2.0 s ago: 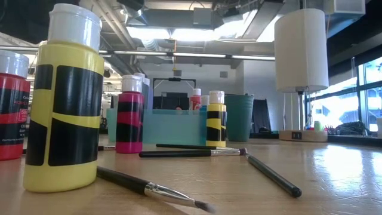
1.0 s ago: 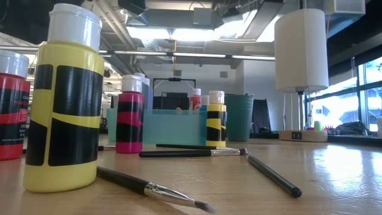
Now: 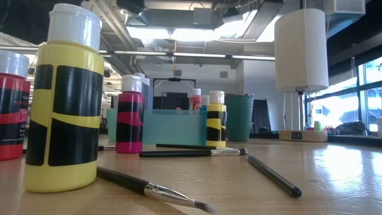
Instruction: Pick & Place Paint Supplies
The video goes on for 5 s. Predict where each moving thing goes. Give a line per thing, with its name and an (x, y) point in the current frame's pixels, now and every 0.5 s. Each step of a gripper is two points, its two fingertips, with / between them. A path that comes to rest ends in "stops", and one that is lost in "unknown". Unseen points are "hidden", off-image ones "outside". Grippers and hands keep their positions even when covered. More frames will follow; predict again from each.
black paintbrush: hidden hidden hidden hidden (266, 29) (257, 44) (247, 60) (242, 83) (238, 103) (238, 114) (239, 116)
robot's left gripper: outside outside (152, 2)/outside (144, 39)/(137, 33) (122, 46)/(112, 41) (121, 53)/(111, 50) (124, 27)/(120, 23) (117, 35)/(113, 32) (116, 38)/(112, 35) stops
robot's right gripper: outside outside outside outside outside (260, 32)/(261, 32) (243, 47)/(243, 47) (237, 70)/(237, 70) (231, 88)/(232, 88) (229, 94)/(232, 94) (226, 86)/(235, 87)

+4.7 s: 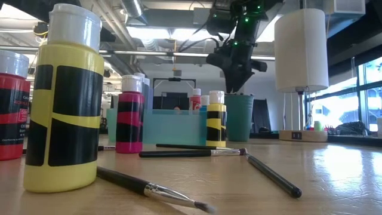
robot's left gripper: (115, 40)/(111, 37) (115, 36)/(110, 32) outside outside outside outside outside outside outside (18, 14)/outside (36, 17)/outside
robot's right gripper: (228, 94)/(233, 94) (223, 74)/(233, 78) (217, 27)/(222, 38) outside/(227, 6) outside/(221, 3) outside/(222, 2) outside/(222, 3) outside outside outside outside

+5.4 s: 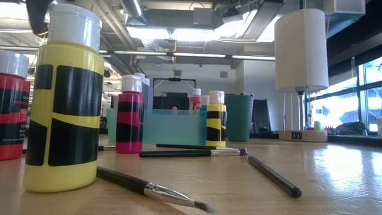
robot's left gripper: (36, 33)/outside (38, 52)/outside (35, 56)/outside (44, 56)/outside (42, 55)/outside (42, 57)/outside (35, 77)/outside (35, 83)/outside (33, 84)/outside (29, 89)/outside (28, 82)/outside

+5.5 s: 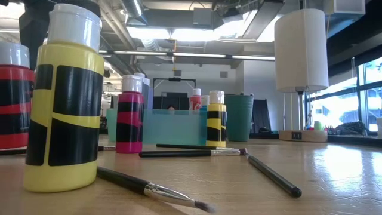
red paint bottle with black tape: (13, 97) (14, 98) (44, 75) (94, 37) (128, 21) (132, 32) (127, 45) (118, 66) (114, 79) (116, 80) (116, 81)
robot's left gripper: (27, 70)/outside (29, 70)/outside (48, 38)/(24, 35) outside (130, 14)/(122, 8) (133, 22)/(128, 15) (109, 38)/(103, 33) (110, 56)/(104, 53) (116, 69)/(111, 66) stops

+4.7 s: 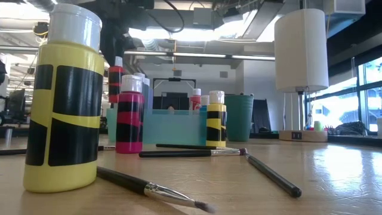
red paint bottle with black tape: (116, 81) (116, 81) (118, 88) (119, 92) (119, 91) (119, 91) (120, 90) (122, 87) (124, 86) (119, 92) (119, 93)
robot's left gripper: (117, 70)/(112, 67) (117, 70)/(112, 67) (119, 80)/(114, 78) (122, 80)/(117, 77) (123, 79)/(118, 76) (123, 79)/(119, 76) (123, 79)/(118, 76) (126, 74)/(121, 72) (127, 74)/(122, 71) (121, 81)/(116, 78) (123, 81)/(117, 78)

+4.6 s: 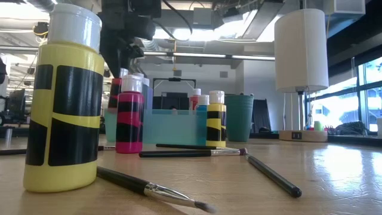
red paint bottle with black tape: (118, 93) (119, 93) (120, 93) (115, 107) (113, 109) (112, 113) (111, 117) stops
robot's left gripper: (122, 81)/(116, 78) (123, 80)/(118, 78) (124, 81)/(119, 78) (116, 94)/(111, 92) (116, 96)/(111, 93) (116, 96)/(111, 93) (117, 96)/(112, 93) (114, 97)/(107, 93) (107, 81)/(101, 76) (56, 64)/(44, 55) (57, 48)/(42, 43)

